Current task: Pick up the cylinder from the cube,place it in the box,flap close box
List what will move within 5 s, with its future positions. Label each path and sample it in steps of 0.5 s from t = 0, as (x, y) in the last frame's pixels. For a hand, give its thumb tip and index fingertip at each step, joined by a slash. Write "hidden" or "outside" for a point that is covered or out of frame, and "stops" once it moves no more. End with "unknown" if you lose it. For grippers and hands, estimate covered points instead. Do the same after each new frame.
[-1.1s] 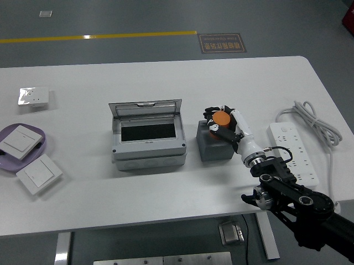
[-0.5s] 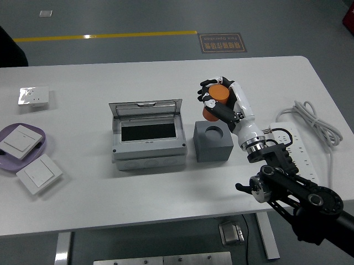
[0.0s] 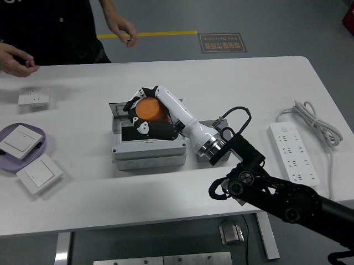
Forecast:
orange cylinder: (153, 112) (128, 126) (134, 131) (156, 124) (164, 121) (157, 129) hidden hidden (152, 131) (152, 131) hidden
translucent hinged box lid: (146, 108) (146, 106) (146, 104) (146, 104) (146, 102) (146, 102) (146, 102) (146, 102) (146, 104) (146, 114) (148, 128)
white and black robot hand: (132, 115)/(124, 110) (106, 136)/(96, 131) (115, 143)/(105, 135) (140, 134)/(132, 124) (148, 130)/(142, 123) (144, 136)/(139, 117) (133, 132)/(133, 103) (136, 116)/(140, 88) (148, 105)/(152, 82) (146, 132)/(147, 105) (140, 153)/(142, 124)
human hand on the left: (33, 58)/(39, 67) (111, 82)/(103, 101) (128, 94)/(109, 116) (127, 93)/(112, 121) (126, 90)/(112, 121) (126, 90)/(112, 121) (126, 90)/(112, 121) (126, 90)/(112, 121) (126, 91)/(112, 122) (124, 92)/(110, 119) (87, 70)/(81, 94)
human hand on the right: (126, 43)/(129, 46) (164, 91)/(183, 109) (168, 92)/(183, 116) (168, 91)/(184, 114) (167, 89)/(184, 112) (166, 88)/(183, 113) (166, 88)/(183, 114) (166, 88)/(183, 115) (166, 88)/(183, 116) (166, 88)/(183, 112) (144, 77)/(154, 90)

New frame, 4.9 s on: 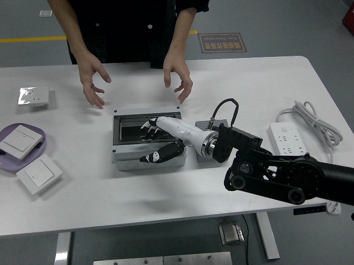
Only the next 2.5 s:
white and black robot hand: (139, 160)/(141, 129) (156, 121)/(161, 97) (196, 83)/(203, 62) (235, 73)/(243, 59) (244, 73)/(250, 62) (236, 76)/(244, 63)
human hand on the left: (110, 82)/(102, 108) (41, 48)/(41, 66) outside outside outside outside
human hand on the right: (168, 87)/(180, 103) (97, 57)/(101, 64) outside outside outside outside

